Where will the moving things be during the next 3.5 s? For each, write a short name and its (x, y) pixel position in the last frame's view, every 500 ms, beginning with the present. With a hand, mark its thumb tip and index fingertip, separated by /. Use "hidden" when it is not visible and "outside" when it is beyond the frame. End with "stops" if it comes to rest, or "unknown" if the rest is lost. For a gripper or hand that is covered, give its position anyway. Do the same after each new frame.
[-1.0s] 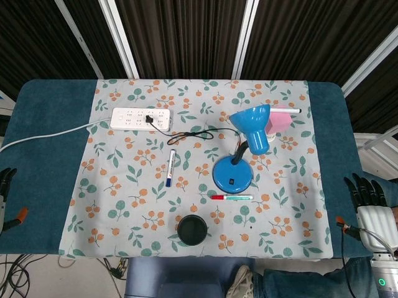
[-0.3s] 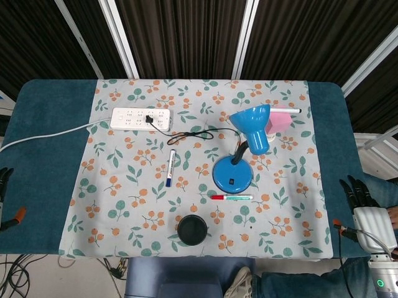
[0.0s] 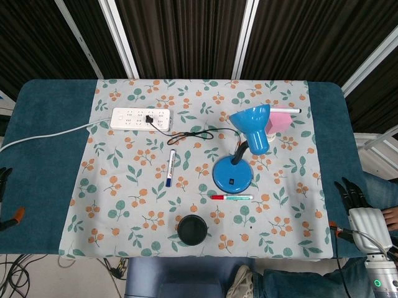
right robot hand: (330, 222)/(335, 182) (305, 208)/(298, 177) (263, 202)/(249, 181) (250, 201)/(234, 181) (248, 200)/(230, 181) (246, 201)/(229, 181) (249, 194)/(235, 175) (276, 199)/(266, 171)

